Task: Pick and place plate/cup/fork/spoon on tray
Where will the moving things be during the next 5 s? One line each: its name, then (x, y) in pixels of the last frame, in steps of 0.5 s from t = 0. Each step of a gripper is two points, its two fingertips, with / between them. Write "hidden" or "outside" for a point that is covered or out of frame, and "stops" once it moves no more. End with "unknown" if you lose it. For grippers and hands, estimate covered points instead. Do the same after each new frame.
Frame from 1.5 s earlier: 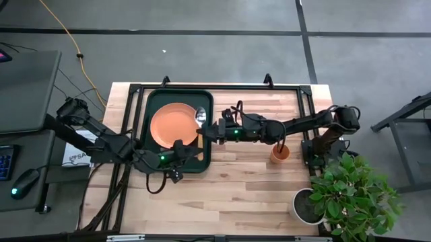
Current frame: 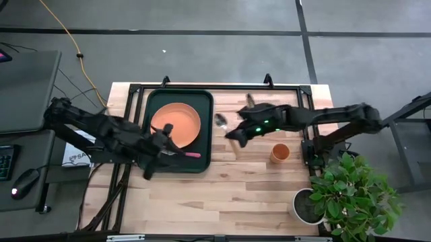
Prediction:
metal spoon with yellow handle: (228, 136) (209, 146) (190, 155) (182, 162) stops
left gripper: (172, 141)/(183, 153) (164, 132)/(169, 142) (157, 123)/(156, 131) (154, 120)/(150, 127) stops
right gripper: (226, 135)/(226, 137) (206, 144)/(206, 147) (186, 154)/(186, 157) (177, 159)/(177, 163) (177, 162)/(177, 165) stops

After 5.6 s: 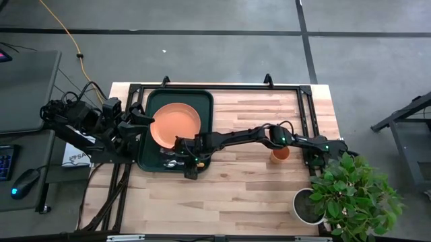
left gripper: (155, 120)/(150, 127) (155, 120)/(150, 127) (155, 120)/(150, 127) (155, 120)/(150, 127) (154, 118)/(148, 126) (153, 119)/(147, 128) (149, 124)/(142, 137) stops
right gripper: (177, 159)/(177, 168) (177, 159)/(177, 169) (177, 159)/(178, 171) (179, 158)/(181, 174) (220, 148)/(222, 159) (221, 147)/(220, 153) (196, 147)/(197, 154) (192, 149)/(194, 158) stops

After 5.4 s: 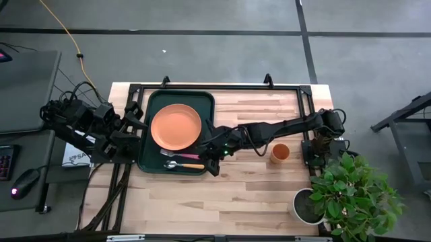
metal spoon with yellow handle: (184, 165) (184, 165) (184, 165) (184, 165) (184, 165) (184, 165) (184, 165) (184, 165) (184, 165) (186, 164) (196, 159)
left gripper: (148, 126)/(141, 138) (152, 130)/(145, 142) (157, 134)/(150, 143) (157, 133)/(150, 143) (157, 133)/(150, 143) (156, 133)/(150, 142) (153, 129)/(146, 139) (152, 128)/(145, 137) (152, 127)/(145, 137) (152, 126)/(145, 136) (152, 124)/(146, 134)
right gripper: (193, 149)/(197, 159) (189, 153)/(193, 165) (173, 157)/(176, 165) (170, 159)/(172, 169) (170, 159)/(172, 169) (166, 162)/(169, 169) (167, 163)/(169, 168) (167, 163)/(168, 168) (166, 163)/(167, 168) (167, 162)/(169, 167) (179, 154)/(184, 162)

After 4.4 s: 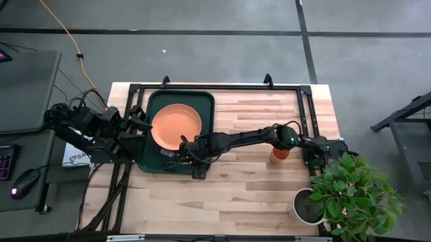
metal spoon with yellow handle: (184, 165) (195, 159) (197, 159) (197, 160) (197, 160) (196, 160) (195, 161) (192, 162) (187, 162) stops
left gripper: (152, 126)/(145, 136) (152, 124)/(146, 134) (153, 121)/(148, 131) (154, 118)/(150, 127) stops
right gripper: (165, 163)/(166, 168) (176, 155)/(181, 163) (190, 150)/(197, 159) (207, 144)/(212, 151) (209, 144)/(213, 150) (204, 148)/(207, 154) (197, 153)/(199, 160) (190, 157)/(192, 164) (181, 157)/(183, 163) (177, 157)/(178, 162) (175, 157)/(177, 162)

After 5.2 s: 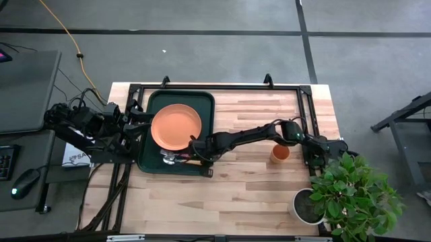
orange cup: (279, 153) (279, 153) (279, 153) (279, 153) (279, 153) (279, 153) (279, 154) (279, 154) (265, 147) (227, 124) (196, 102)
left gripper: (155, 115)/(151, 124) (155, 115)/(151, 124) (155, 115)/(151, 124) (155, 115)/(151, 124) (155, 115)/(151, 124) (155, 115)/(151, 124) (155, 113)/(151, 122) (155, 112)/(152, 120) (155, 110)/(153, 119) (158, 111)/(158, 120) (159, 108)/(160, 117)
right gripper: (174, 157)/(176, 162) (173, 157)/(175, 162) (173, 156)/(175, 161) (173, 156)/(176, 162) (173, 156)/(179, 163) (181, 155)/(188, 163) (220, 154)/(226, 160) (259, 154)/(264, 157) (261, 144)/(266, 148) (226, 119)/(230, 124) (197, 97)/(200, 102)

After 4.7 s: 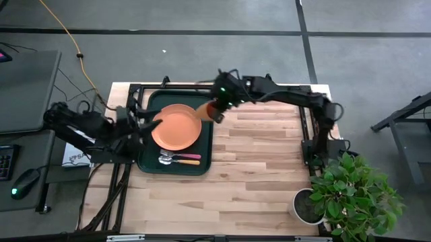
orange cup: (208, 112) (188, 96) (199, 93) (202, 90) (195, 91) (189, 91) (187, 91) (184, 91) (181, 91) (178, 93) (182, 93)
left gripper: (160, 112)/(162, 121) (158, 106)/(160, 114) (159, 102)/(162, 110) (172, 100)/(180, 107) (177, 100)/(187, 107) (178, 102)/(189, 107) (176, 98)/(187, 105) (174, 95)/(186, 103) (172, 94)/(184, 102) (171, 95)/(181, 101) (178, 93)/(187, 101)
right gripper: (209, 106)/(212, 111) (189, 91)/(192, 96) (201, 87)/(203, 93) (203, 84)/(205, 89) (196, 85)/(198, 90) (191, 85)/(193, 90) (188, 85)/(190, 90) (186, 85)/(188, 90) stops

